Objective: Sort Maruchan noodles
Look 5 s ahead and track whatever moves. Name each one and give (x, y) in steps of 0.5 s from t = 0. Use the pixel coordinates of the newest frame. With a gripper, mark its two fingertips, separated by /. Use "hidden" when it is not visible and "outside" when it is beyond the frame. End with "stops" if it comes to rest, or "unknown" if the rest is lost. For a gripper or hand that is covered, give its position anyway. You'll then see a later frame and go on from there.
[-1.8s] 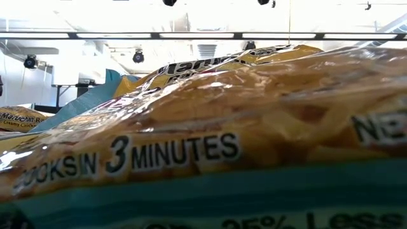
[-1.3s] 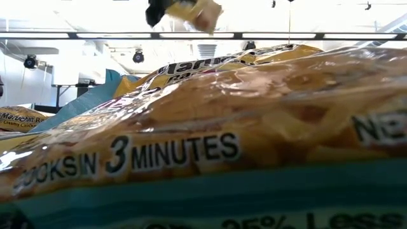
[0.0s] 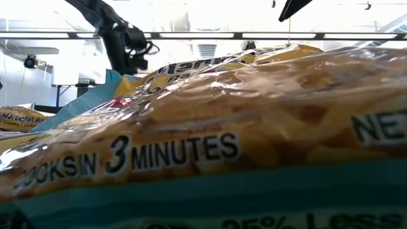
robot's left gripper: (130, 101)/(131, 101) (129, 114)/(129, 115) (132, 119)/(133, 121) (128, 115)/(128, 119) (132, 100)/(133, 104) (162, 61)/(167, 55) (189, 52)/(192, 43) (211, 19)/(213, 6) outside outside outside
robot's right gripper: (285, 31)/(280, 33) (287, 39)/(285, 38) (291, 39)/(289, 38) (281, 39)/(281, 40) (279, 41)/(279, 42) (292, 37)/(291, 47) (318, 44)/(325, 59) (383, 83)/(390, 90) (392, 126)/(396, 128) (369, 148)/(375, 150) (309, 113)/(311, 124)

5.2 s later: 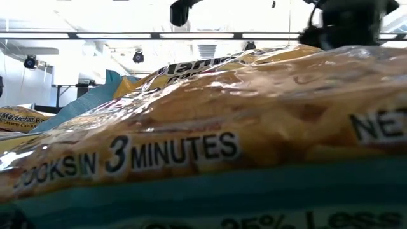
robot's left gripper: outside (237, 5)/outside outside outside (230, 50)/(243, 30) (250, 77)/(264, 56) (251, 77)/(265, 56) (251, 93)/(266, 73) (254, 98)/(269, 78) (252, 100)/(268, 79) (250, 108)/(266, 88)
robot's right gripper: (339, 105)/(342, 123) (368, 126)/(359, 131) (371, 150)/(361, 145) (320, 153)/(315, 151) (305, 106)/(310, 121) (328, 132)/(341, 146) (323, 141)/(336, 158) (320, 145)/(332, 161) (309, 114)/(320, 136) (311, 141)/(323, 158) (308, 152)/(321, 168)

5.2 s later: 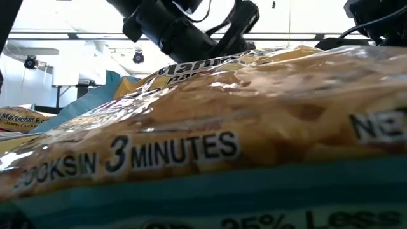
robot's left gripper: (248, 113)/(265, 95) (255, 137)/(273, 119) (259, 132)/(269, 122) (263, 128)/(265, 126) (264, 117)/(264, 117) (255, 73)/(255, 73) (225, 61)/(225, 61) (201, 81)/(201, 81) (195, 87)/(195, 87) (199, 76)/(199, 76) (199, 91)/(199, 91)
robot's right gripper: (303, 154)/(316, 171) (300, 159)/(313, 177) (299, 158)/(311, 175) (314, 146)/(322, 164) (332, 132)/(337, 149) (352, 153)/(355, 165) (356, 159)/(358, 169) (340, 156)/(347, 165) (318, 153)/(329, 160) (313, 153)/(323, 159) (311, 152)/(321, 157)

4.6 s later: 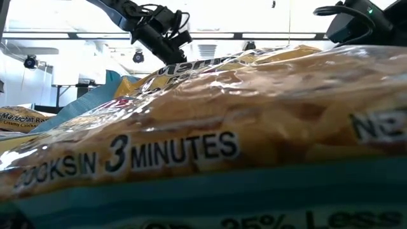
robot's left gripper: (197, 78)/(197, 78) (199, 92)/(199, 92) (204, 91)/(204, 91) (205, 104)/(205, 104) (208, 100)/(206, 101) (213, 68)/(215, 65) (205, 36)/(207, 29) (158, 16)/(164, 1) (128, 29)/(121, 12) (143, 36)/(128, 13) (185, 22)/outside

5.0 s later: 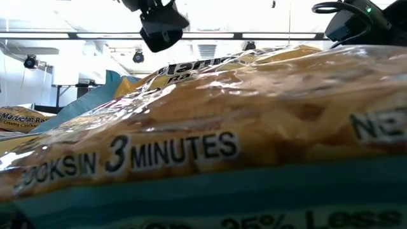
blue beef ramen packet: (235, 143) (235, 143) (235, 143) (235, 143) (235, 143) (238, 143) (249, 143) (260, 144) (271, 145) (281, 146) (287, 136)
robot's left gripper: (185, 22)/outside (186, 23)/outside outside outside outside (49, 48)/outside (120, 129)/(155, 107) (162, 151)/(193, 135) (176, 155)/(206, 141) (208, 156)/(237, 142) (224, 148)/(253, 133)
robot's right gripper: (309, 150)/(319, 156) (284, 121)/(300, 142) (299, 20)/(301, 64) outside/(349, 46) (365, 7)/(364, 65) (341, 22)/(343, 76) (328, 43)/(329, 101) (320, 63)/(322, 127) (308, 79)/(310, 145) (302, 89)/(306, 154) (311, 106)/(313, 158)

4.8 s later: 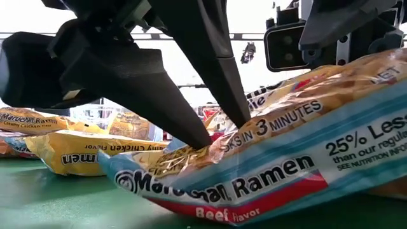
blue beef ramen packet: (284, 146) (290, 125) (295, 103) (284, 77) (267, 66) (284, 88) (303, 111) hidden hidden hidden hidden
robot's left gripper: (219, 151)/(248, 136) (229, 146)/(257, 130) (226, 60)/(253, 34) (224, 13)/outside (222, 56)/(238, 43) (194, 76)/(205, 71) (175, 86)/(185, 82) (175, 91)/(184, 86) (181, 87)/(190, 82) (180, 91)/(189, 86) (185, 98)/(194, 93)
robot's right gripper: (306, 94)/(308, 157) (316, 120)/(317, 156) (309, 90)/(309, 112) (288, 67)/(288, 80) (279, 63)/(280, 69) (308, 78)/(309, 79) (308, 110)/(308, 109) (307, 119)/(307, 117) (309, 115)/(311, 110) (289, 86)/(295, 93) (312, 79)/(312, 90)

